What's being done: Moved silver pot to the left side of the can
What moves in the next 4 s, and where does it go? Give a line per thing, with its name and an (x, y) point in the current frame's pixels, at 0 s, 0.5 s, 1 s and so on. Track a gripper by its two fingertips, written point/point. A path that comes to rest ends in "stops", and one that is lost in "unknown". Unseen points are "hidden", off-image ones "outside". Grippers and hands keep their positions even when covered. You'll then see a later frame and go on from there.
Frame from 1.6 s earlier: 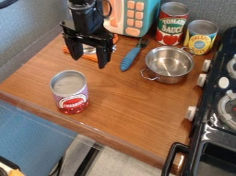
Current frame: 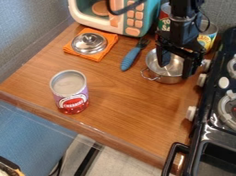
silver pot: (169, 65) (169, 65) (164, 60) (150, 47) (136, 35) (73, 42) (45, 57) (38, 65) (38, 70)
black robot gripper: (163, 67)/(185, 79) (166, 73)/(181, 85) (165, 71)/(174, 80) (158, 55)/(165, 61) (151, 39)/(155, 41) (89, 45)/(93, 48) (62, 58)/(67, 61) (55, 66)/(59, 69) (55, 71)/(59, 74)

